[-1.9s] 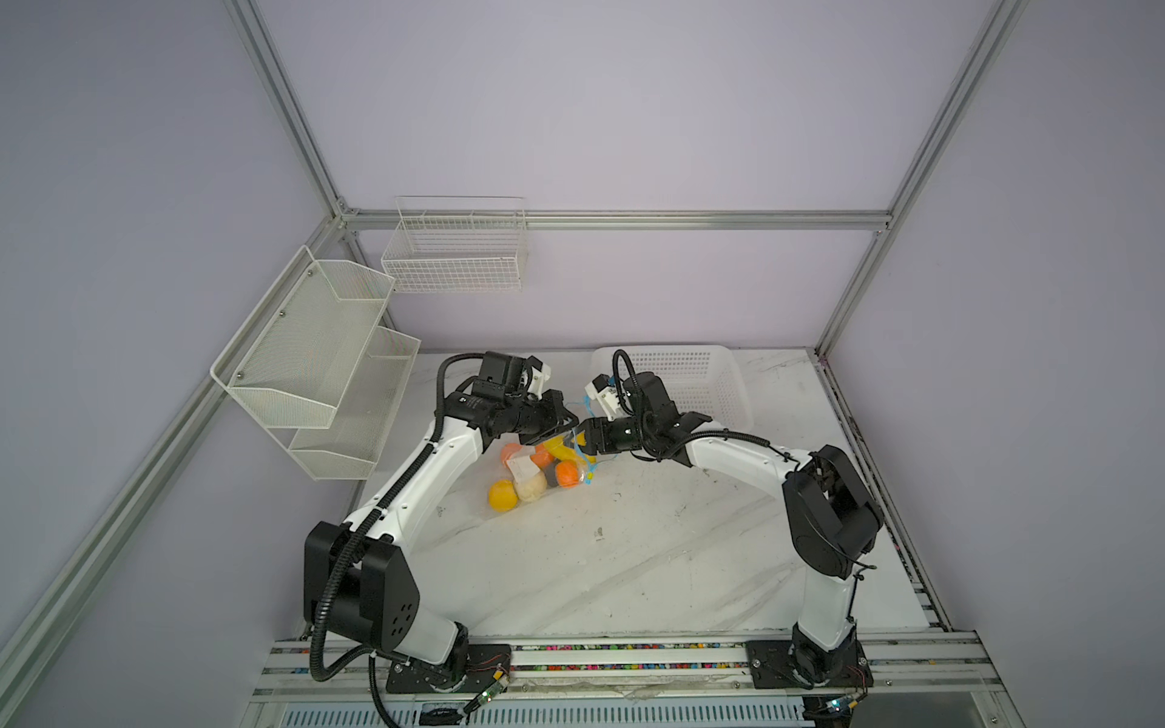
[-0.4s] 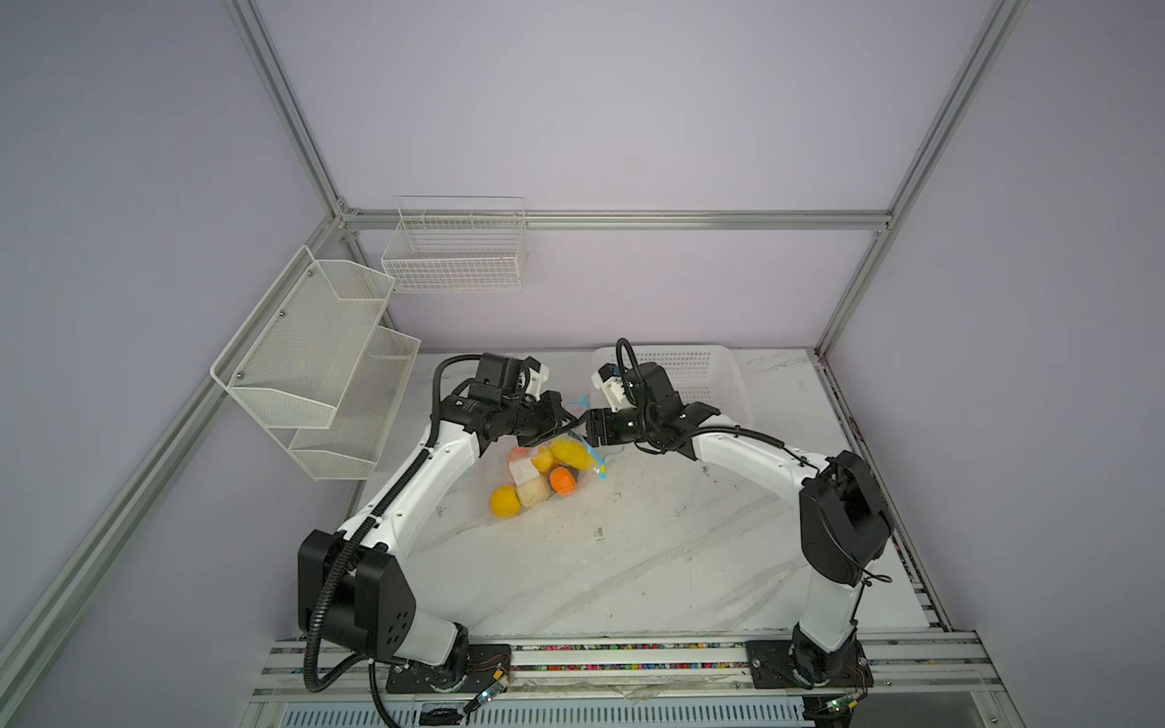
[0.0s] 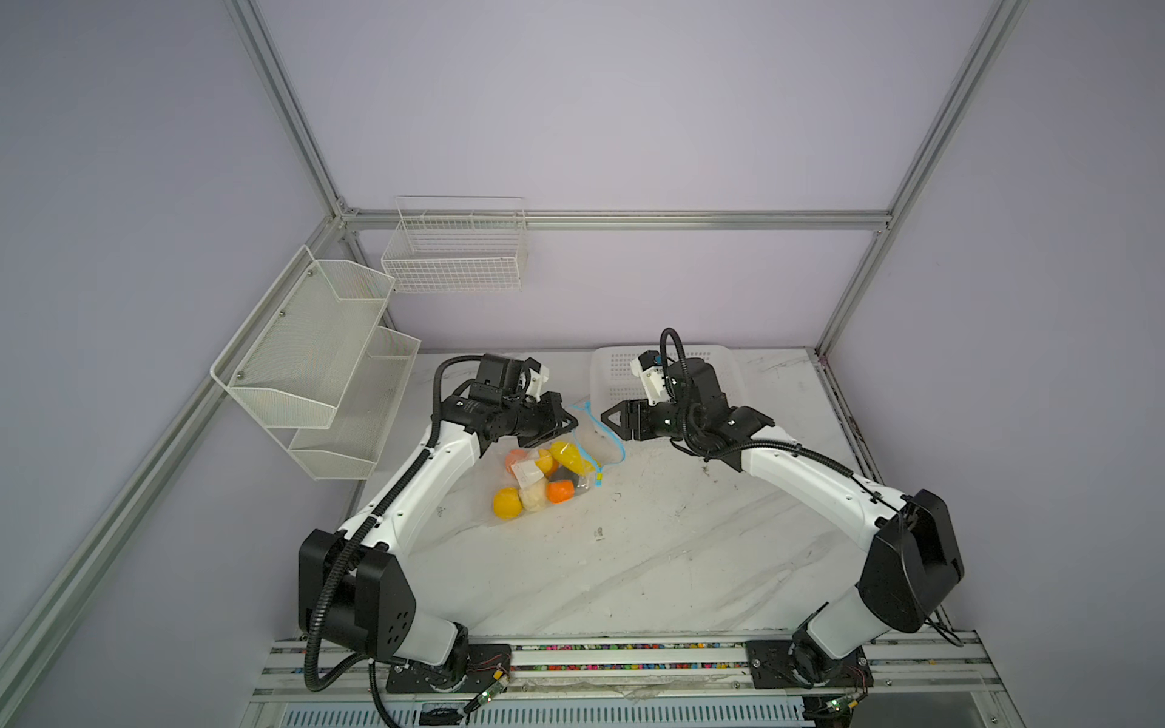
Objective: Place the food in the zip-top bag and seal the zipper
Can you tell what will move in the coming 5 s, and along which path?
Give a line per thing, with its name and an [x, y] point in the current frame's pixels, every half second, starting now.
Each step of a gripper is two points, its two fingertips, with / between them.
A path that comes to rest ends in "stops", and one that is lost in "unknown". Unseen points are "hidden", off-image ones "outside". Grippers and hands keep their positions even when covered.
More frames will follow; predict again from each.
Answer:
long yellow toy food: [572, 459] [572, 459] [572, 459] [572, 459] [572, 459] [572, 459] [570, 460] [570, 460] [570, 462] [570, 457] [580, 433]
robot's right gripper: [602, 418]/[624, 415] [626, 445]/[648, 445] [621, 438]/[641, 438] [630, 429]/[650, 430] [646, 436]/[667, 436] [651, 427]/[669, 428] [620, 446]/[635, 454] [607, 455]/[615, 459] [610, 455]/[611, 456] [596, 442]/[597, 442] [591, 413]/[592, 413]

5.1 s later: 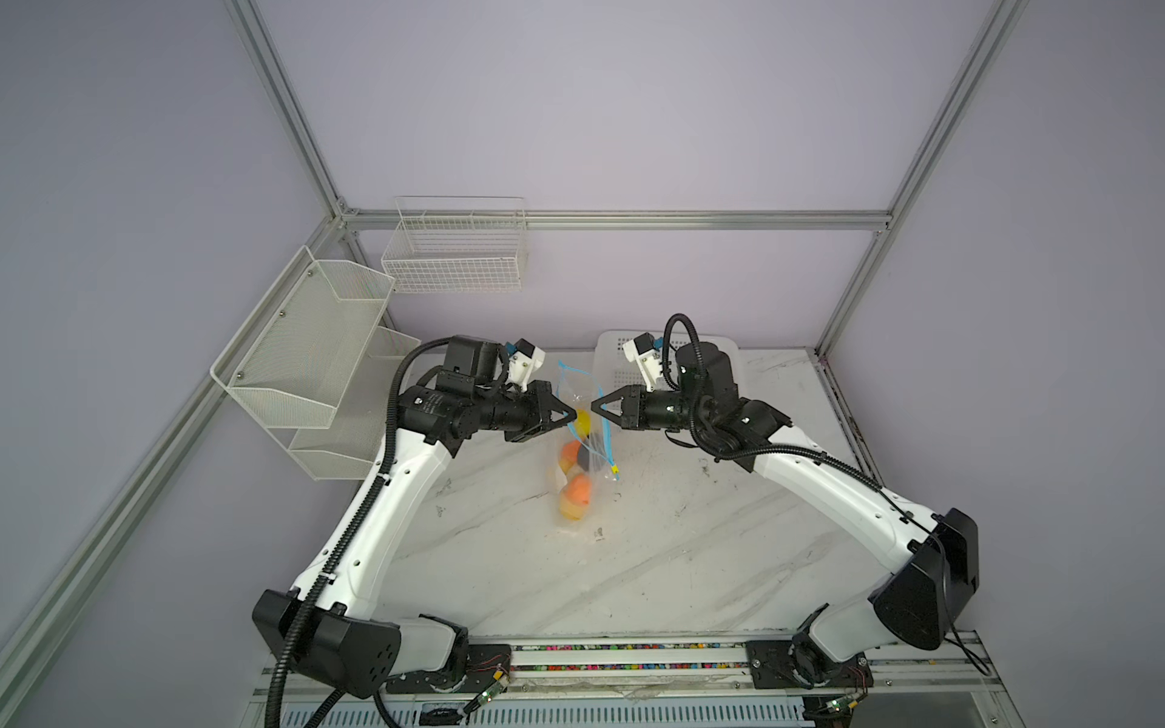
long yellow toy food: [582, 428] [581, 452] [584, 464] [583, 463] [580, 464] [580, 471] [580, 473] [575, 468] stops
robot's left gripper: [575, 416]/[576, 416] [587, 417]/[588, 416] [592, 424]/[592, 424] [585, 420]/[586, 420] [588, 421]/[589, 420] [605, 417]/[606, 416] [602, 415]/[603, 415] [598, 414]/[599, 414] [598, 423]/[598, 423] [593, 416]/[594, 416] [591, 416]/[592, 416]
robot's right gripper: [593, 406]/[593, 406] [601, 407]/[602, 407] [597, 414]/[600, 415] [638, 375]/[653, 376] [611, 448]/[624, 440] [579, 455]/[590, 442] [580, 450]/[592, 432] [646, 344]/[656, 327] [657, 373]/[656, 350] [626, 393]/[619, 359] [618, 396]/[609, 358]

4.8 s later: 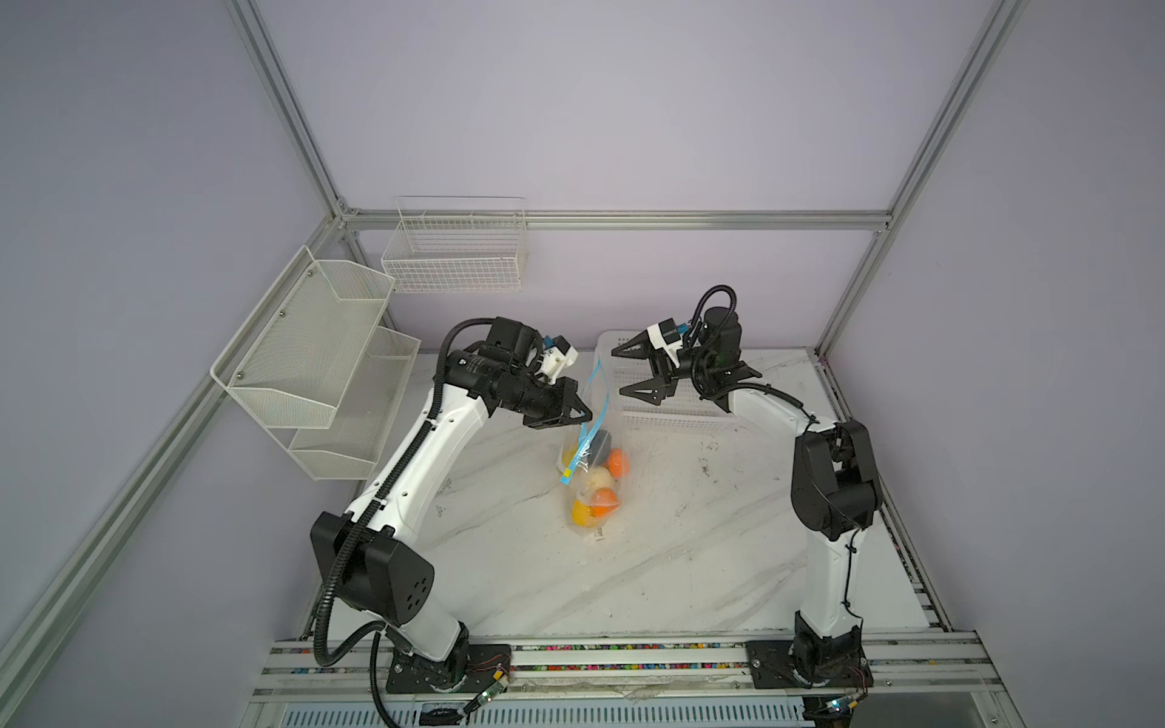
clear zip-top bag with blue zipper: [593, 459] [593, 458] [593, 457] [593, 458] [591, 460] [588, 460] [588, 463] [592, 484] [597, 508] [589, 514] [588, 515]
long yellow toy food: [572, 460] [572, 460] [572, 460] [572, 461] [573, 463] [570, 465] [573, 464] [583, 484] [593, 508] [583, 512] [581, 513]
robot's left gripper: [591, 416]/[592, 416] [593, 416]/[593, 415] [595, 405]/[606, 401] [584, 415]/[602, 411] [587, 437]/[591, 437] [585, 431]/[586, 431] [589, 421]/[590, 422] [596, 412]/[597, 413] [593, 473]/[593, 475] stops
robot's right gripper: [620, 392]/[612, 355] [612, 409]/[608, 366] [602, 425]/[601, 382] [601, 425]/[599, 383] [601, 424]/[600, 383] [607, 418]/[607, 378] [640, 400]/[641, 360] [657, 405]/[660, 361] [654, 412]/[652, 375] [627, 430]/[620, 395] [623, 427]/[618, 404]

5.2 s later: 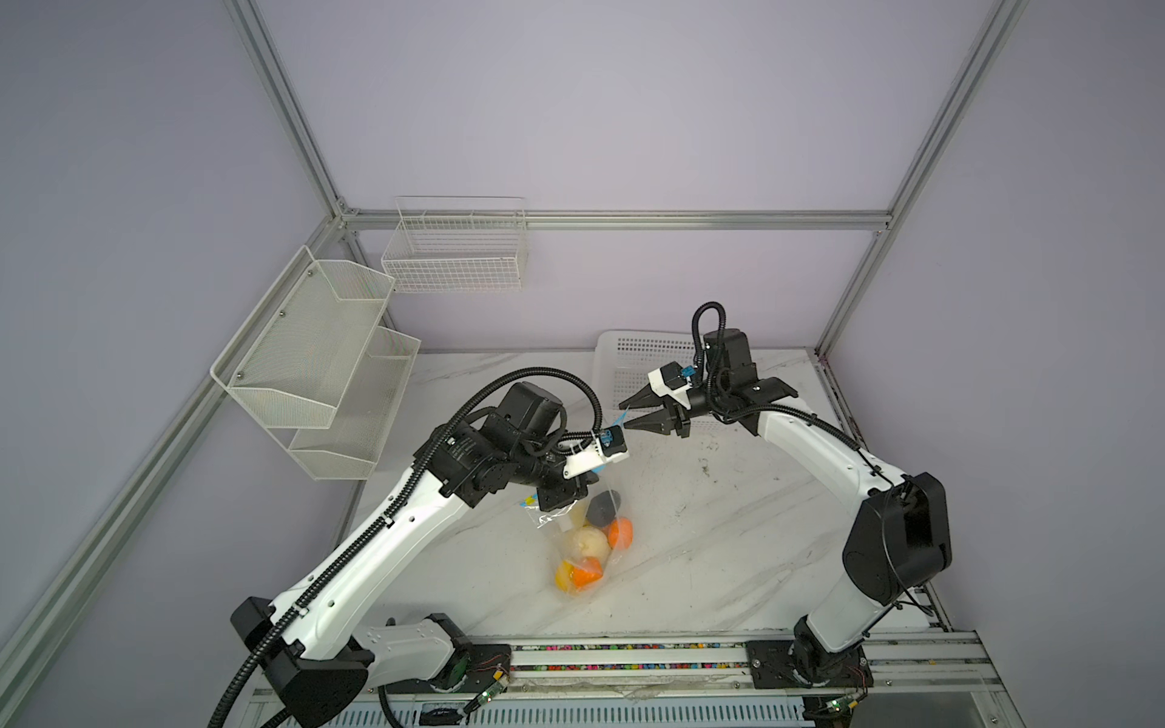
clear zip-top bag with blue zipper: [588, 515] [588, 514] [599, 492] [606, 478] [606, 477] [606, 477] [606, 477] [606, 477] [608, 467] stops
long yellow toy food: [581, 513] [581, 513] [592, 496] [599, 483] [599, 481] [599, 480] [599, 480] [599, 480] [603, 469] stops
robot's left gripper: [597, 479]/[597, 480] [597, 479]/[597, 480] [568, 450]/[591, 491] [539, 465]/[576, 498] [540, 470]/[574, 491] [550, 477]/[574, 488] [545, 484]/[569, 494] [556, 489]/[562, 492] [559, 481]/[560, 482] [576, 461]/[577, 461] [577, 458]/[578, 459]
robot's right gripper: [624, 426]/[620, 408] [625, 418]/[625, 415] [641, 401]/[640, 400] [651, 393]/[651, 392] [652, 393]/[652, 392] [652, 394]/[652, 392] [651, 394]/[651, 392] [651, 394]/[651, 392] [656, 387]/[656, 386] [664, 401]/[665, 396] [647, 417]/[648, 383]

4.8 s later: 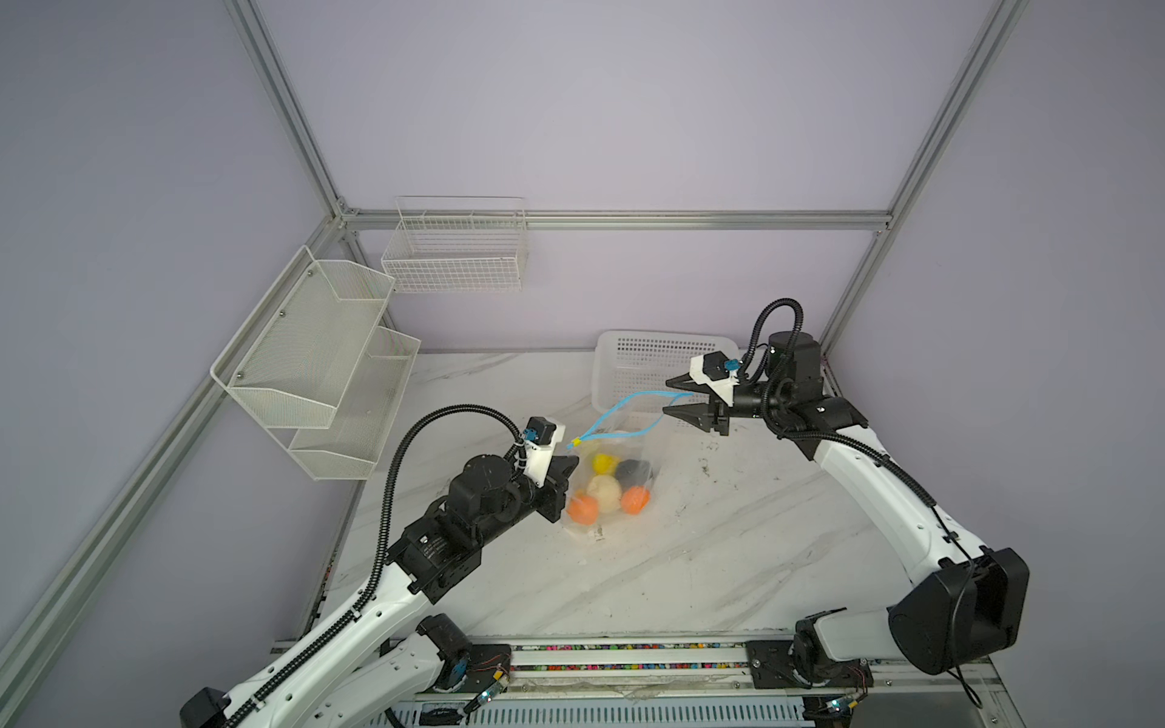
robot's left gripper: [577, 459]/[578, 460] [580, 458]/[581, 459] [581, 457]/[582, 458] [581, 457]/[582, 458] [563, 450]/[577, 463] [566, 443]/[575, 452] [555, 437]/[568, 449] [567, 444]/[576, 455] [561, 441]/[569, 451] [571, 442]/[577, 451] [574, 440]/[576, 442]
robot's right gripper: [663, 410]/[666, 385] [608, 453]/[603, 407] [591, 448]/[585, 422] [592, 438]/[590, 427] stops

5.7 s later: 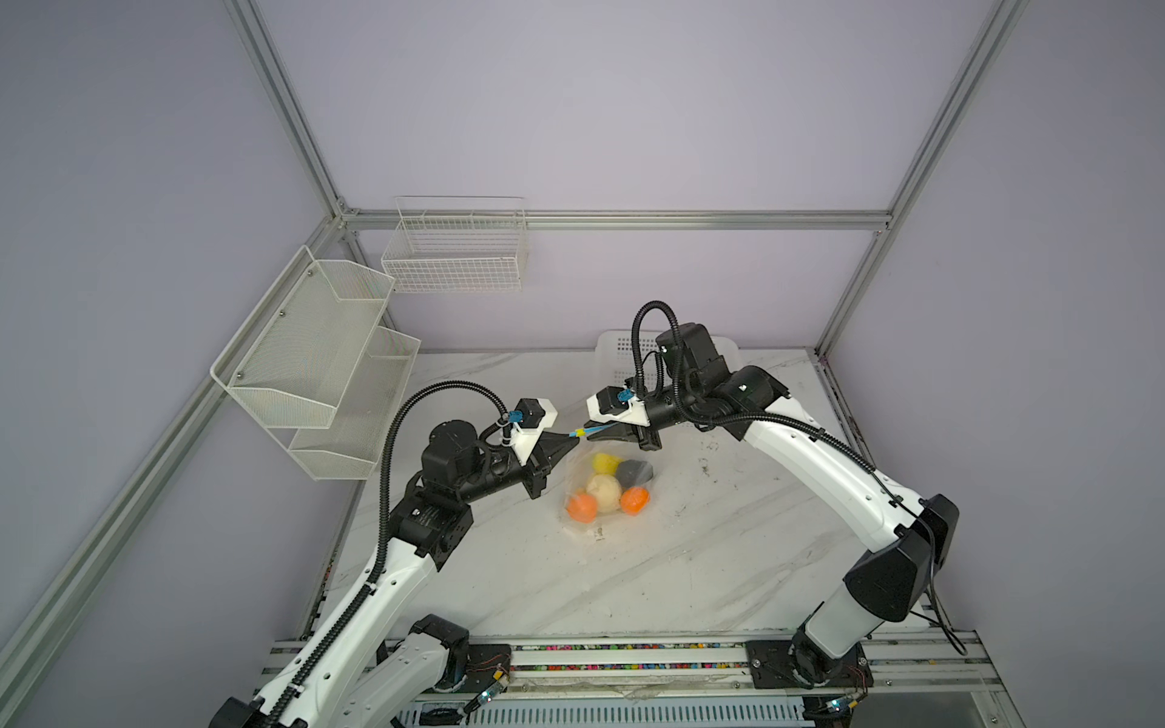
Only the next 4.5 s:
robot's left gripper: [577, 438]/[578, 439] [573, 434]/[574, 435] [572, 434]/[573, 434] [569, 430]/[569, 431] [555, 423]/[556, 424] [541, 417]/[561, 435] [562, 416]/[582, 441] [570, 418]/[578, 429] [574, 424]/[574, 425] [553, 419]/[554, 420]

